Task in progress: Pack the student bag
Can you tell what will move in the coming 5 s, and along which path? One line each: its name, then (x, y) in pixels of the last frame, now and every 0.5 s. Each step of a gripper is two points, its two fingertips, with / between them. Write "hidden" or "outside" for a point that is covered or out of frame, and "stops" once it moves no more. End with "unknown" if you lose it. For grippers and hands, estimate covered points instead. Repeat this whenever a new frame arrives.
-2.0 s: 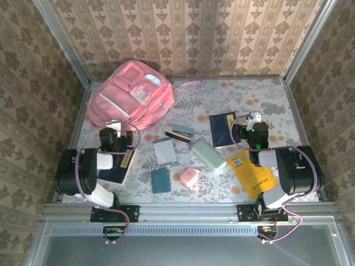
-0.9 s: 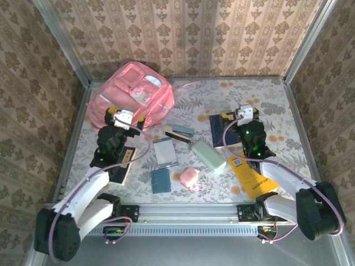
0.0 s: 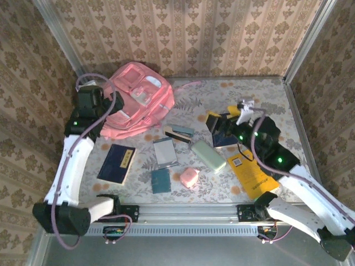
robot's left gripper: (95, 106)/(116, 97) (96, 120)/(111, 108) (106, 111)/(117, 102) (111, 118)/(117, 113) (118, 109)/(118, 109) (137, 71)/(137, 70) (111, 101)/(116, 97) (115, 110)/(120, 102) (112, 117)/(116, 110) (115, 113)/(118, 107) (116, 114)/(120, 107)
robot's right gripper: (208, 113)/(227, 108) (209, 123)/(227, 127) (198, 129)/(214, 133) (192, 132)/(209, 133) (175, 129)/(191, 126) (162, 117)/(174, 111) (154, 102)/(165, 96) (154, 111)/(164, 107) (156, 113)/(166, 109) (158, 112)/(167, 108) (160, 108)/(170, 105)

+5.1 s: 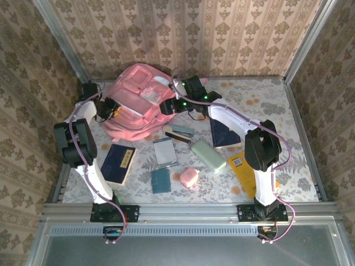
pink backpack: (140, 103) (140, 102) (139, 94) (148, 101) (152, 106) (153, 106) (153, 106) (154, 106) (158, 91) (196, 73) (215, 90)
robot's left gripper: (118, 111)/(120, 108) (119, 106)/(119, 106) (118, 79)/(118, 79) (140, 56)/(141, 56) (133, 82)/(135, 81) (114, 123)/(117, 118) (121, 130)/(123, 127) (123, 126)/(124, 124) (117, 95)/(120, 92) (117, 100)/(120, 97) (119, 102)/(123, 98)
robot's right gripper: (161, 109)/(171, 106) (163, 109)/(173, 106) (171, 99)/(182, 96) (173, 101)/(184, 99) (159, 91)/(168, 88) (143, 116)/(151, 112) (141, 122)/(145, 120) (144, 119)/(144, 119) (157, 82)/(158, 82) (200, 44)/(201, 44) (226, 45)/(227, 45)

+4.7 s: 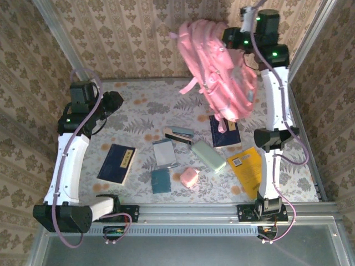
pink backpack: (219, 69) (212, 104) (208, 107) (205, 109) (204, 109) (205, 108) (205, 108) (204, 108) (203, 108) (203, 111) (203, 112)
navy book with yellow label: (225, 130) (225, 130) (222, 130) (215, 129) (212, 129) (212, 129) (212, 129) (211, 129) stops
robot's left gripper: (117, 101)/(121, 98) (123, 105)/(128, 102) (138, 117)/(144, 115) (174, 128)/(181, 131) (184, 132)/(195, 137) (188, 135)/(198, 140) (189, 135)/(199, 139) (193, 135)/(194, 136) (189, 138)/(190, 138) (185, 133)/(185, 133) (189, 137)/(189, 137)
robot's right gripper: (222, 34)/(222, 34) (203, 83)/(204, 82) (204, 101)/(204, 101) (201, 87)/(201, 88) (199, 87)/(199, 87) (201, 84)/(201, 84) (200, 84)/(200, 84) (198, 82)/(199, 83) (197, 85)/(197, 85) (196, 89)/(196, 89) (195, 90)/(195, 91)

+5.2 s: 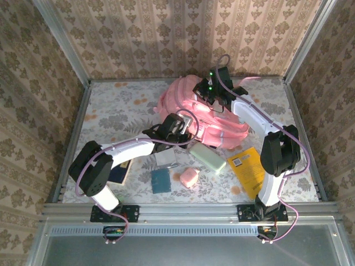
robot's left gripper: (189, 137)/(190, 137) (191, 140)/(191, 140) (182, 137)/(183, 137) (181, 140)/(187, 142) (182, 137)/(191, 141) (191, 138)/(197, 141) (190, 138)/(197, 142) (191, 136)/(195, 137) (191, 136)/(192, 136) (181, 136)/(190, 139) (191, 134)/(198, 136)

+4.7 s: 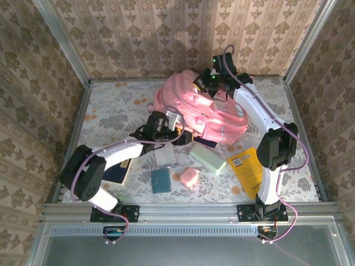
pink backpack: (200, 108) (200, 106) (201, 105) (202, 104) stops
robot's left gripper: (184, 133)/(193, 136) (188, 135)/(196, 136) (191, 139)/(200, 142) (195, 135)/(204, 138) (196, 131)/(203, 133) (197, 130)/(204, 132) (199, 131)/(206, 134) (197, 132)/(204, 134) (195, 134)/(203, 136) (194, 137)/(203, 139) (191, 134)/(200, 136)

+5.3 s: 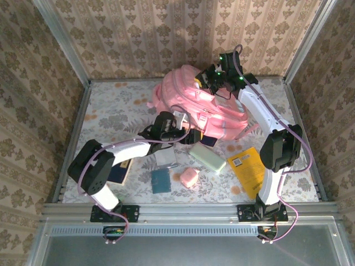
robot's left gripper: (193, 133)/(202, 135) (196, 132)/(205, 134) (199, 131)/(206, 133) (199, 133)/(205, 134) (199, 132)/(204, 133) (200, 131)/(202, 131) (198, 134)/(198, 134) (197, 134)/(198, 134) (199, 129)/(199, 129) (199, 128)/(200, 128) (202, 127)/(202, 127)
robot's right gripper: (195, 80)/(195, 80) (195, 80)/(195, 80) (194, 80)/(194, 80) (194, 81)/(194, 81) (193, 81)/(193, 82) (193, 82)/(193, 82) (196, 81)/(201, 88) (219, 111)/(225, 118) (210, 121)/(212, 132) (208, 117)/(209, 123) (210, 112)/(211, 121)

